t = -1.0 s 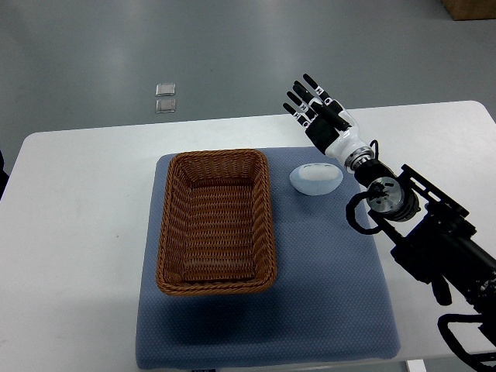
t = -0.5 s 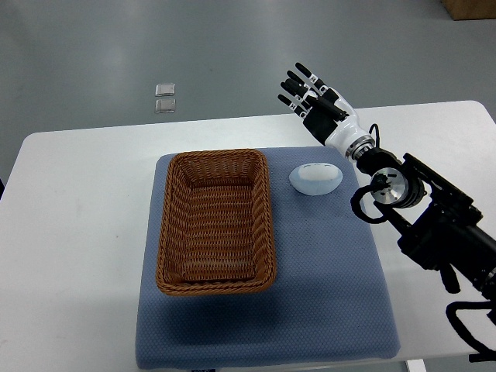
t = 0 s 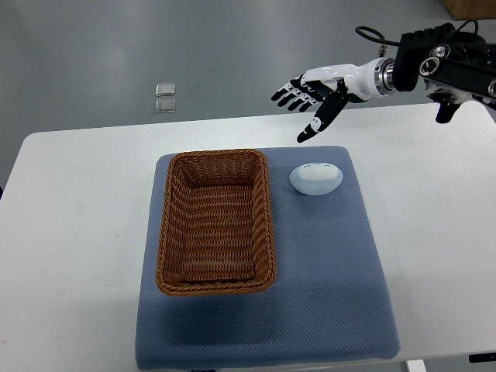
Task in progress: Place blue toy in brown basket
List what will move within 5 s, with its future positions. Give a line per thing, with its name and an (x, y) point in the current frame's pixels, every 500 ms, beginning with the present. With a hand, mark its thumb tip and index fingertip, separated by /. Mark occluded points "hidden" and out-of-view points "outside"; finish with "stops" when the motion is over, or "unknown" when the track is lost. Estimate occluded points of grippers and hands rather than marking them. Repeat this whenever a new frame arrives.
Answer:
pale blue oval toy: (316, 179) (316, 179) (316, 179) (322, 171) (304, 150) (225, 159) (223, 184) (232, 191) (236, 197) stops
black and white robot hand: (300, 140)/(273, 98) (310, 179)/(278, 147) (315, 192)/(289, 160) (318, 182)/(301, 152) (297, 157)/(287, 129) (218, 166)/(204, 135) (216, 192)/(204, 163) (225, 200)/(215, 171) (229, 207)/(216, 176) (217, 201)/(197, 168) (225, 161)/(205, 127)

